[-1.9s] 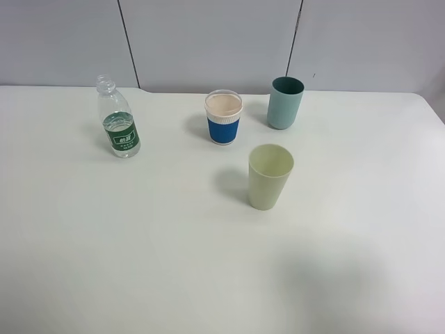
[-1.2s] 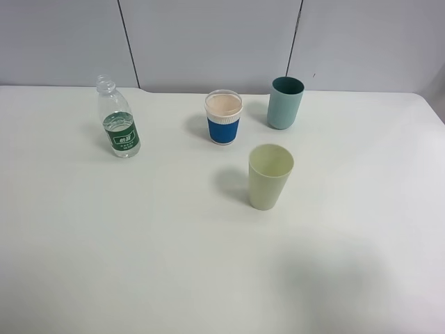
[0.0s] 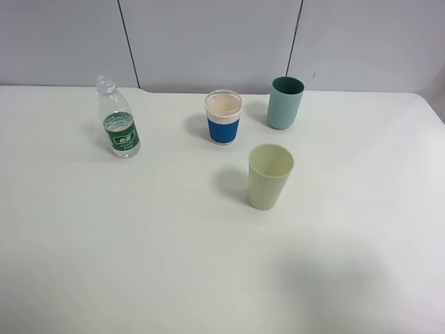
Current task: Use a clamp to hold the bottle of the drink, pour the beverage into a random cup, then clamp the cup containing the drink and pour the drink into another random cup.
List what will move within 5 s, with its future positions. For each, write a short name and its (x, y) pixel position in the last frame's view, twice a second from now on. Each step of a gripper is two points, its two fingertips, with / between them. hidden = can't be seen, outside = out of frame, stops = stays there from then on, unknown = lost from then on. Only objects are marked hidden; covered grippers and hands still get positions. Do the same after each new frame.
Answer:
left gripper: outside outside outside outside (56, 172)/(3, 149) (75, 165)/(19, 147) (94, 158)/(36, 144) (119, 153)/(68, 138) (131, 149)/(83, 137) (141, 134)/(97, 121) (148, 128)/(107, 116)

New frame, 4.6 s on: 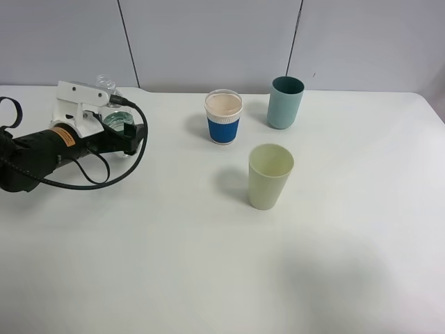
clear bottle with green label: (119, 121) (119, 121) (123, 122) (118, 114) (136, 120) (165, 125) (182, 114) (199, 112) (216, 115) (216, 111) (211, 108)
left gripper: (144, 130)/(102, 117) (148, 127)/(109, 116) (140, 128)/(115, 121) (137, 120)/(109, 113) (154, 128)/(122, 113) (181, 140)/(151, 108) (195, 135)/(172, 89) (210, 136)/(192, 87) (222, 140)/(214, 90) (217, 135)/(219, 86) (209, 131)/(218, 84)

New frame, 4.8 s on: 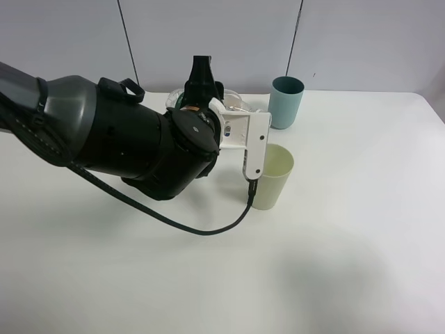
clear bottle with green label: (212, 109) (209, 106) (211, 103) (212, 101) (212, 99) (212, 97) (212, 92) (211, 85) (212, 80) (213, 72) (220, 57)
left gripper: (211, 132)/(218, 84) (206, 129)/(219, 82) (206, 125)/(223, 78) (205, 122)/(224, 77) (205, 120)/(226, 76) (204, 118)/(227, 74) (203, 113)/(228, 71) (201, 107)/(228, 66) (201, 102)/(230, 62) (201, 93)/(233, 55) (206, 80)/(241, 45)

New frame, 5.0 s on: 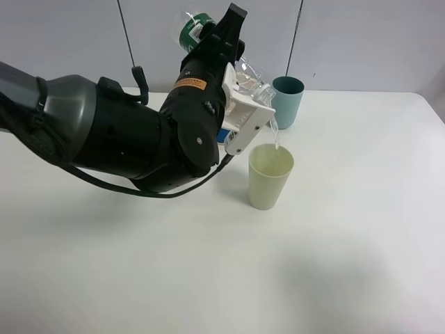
clear bottle with green label: (220, 56) (219, 51) (224, 45) (230, 41) (231, 37) (210, 35) (181, 55) (142, 70) (125, 78) (118, 91) (134, 115)
left gripper: (207, 79)/(241, 44) (205, 74)/(240, 40) (210, 69)/(247, 37) (216, 64)/(254, 34) (217, 58)/(250, 26) (202, 58)/(208, 11) (193, 83)/(157, 31) (159, 89)/(120, 73) (144, 93)/(108, 82) (139, 102)/(104, 94) (153, 125)/(121, 116)

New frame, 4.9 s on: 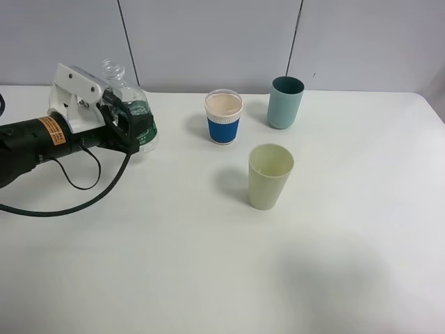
clear bottle with green label: (132, 110) (138, 130) (138, 134) (138, 137) stops
left gripper: (152, 120)/(120, 111) (157, 139)/(125, 129) (159, 143)/(124, 131) (160, 148)/(123, 133) (138, 133)/(94, 121) (104, 108)/(51, 102) (72, 85)/(10, 83) outside outside outside outside

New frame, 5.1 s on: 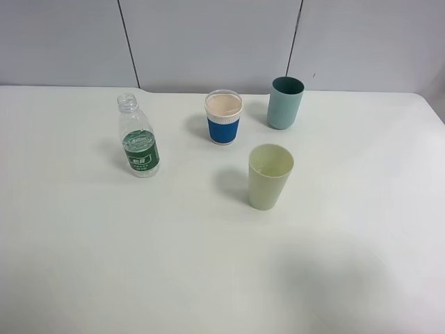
right gripper: outside outside outside outside outside outside outside outside (387, 143)/(388, 134) (334, 160)/(333, 151) (290, 186)/(288, 177)

